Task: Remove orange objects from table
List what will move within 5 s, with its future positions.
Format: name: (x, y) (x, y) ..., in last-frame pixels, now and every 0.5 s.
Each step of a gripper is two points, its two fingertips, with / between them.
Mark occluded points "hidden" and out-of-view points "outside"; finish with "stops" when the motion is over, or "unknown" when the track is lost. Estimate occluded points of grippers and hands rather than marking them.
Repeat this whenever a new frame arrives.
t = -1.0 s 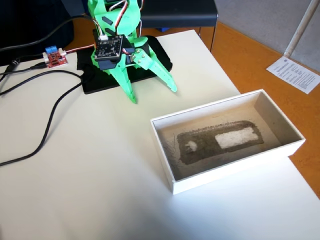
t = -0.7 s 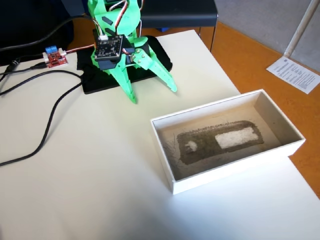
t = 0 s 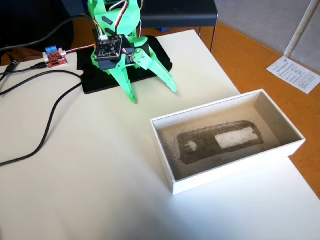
green robot gripper: (135, 103)/(175, 91) (135, 103)/(175, 91) (135, 103)/(175, 91) (135, 103)/(175, 91) (131, 103)/(175, 85) (60, 110)/(131, 97) outside outside outside outside outside

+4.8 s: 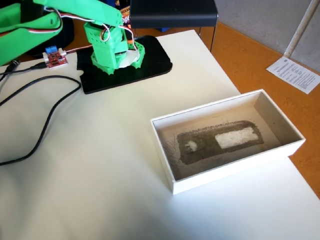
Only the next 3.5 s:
orange plush star: hidden hidden hidden hidden hidden hidden (253, 70) (294, 98)

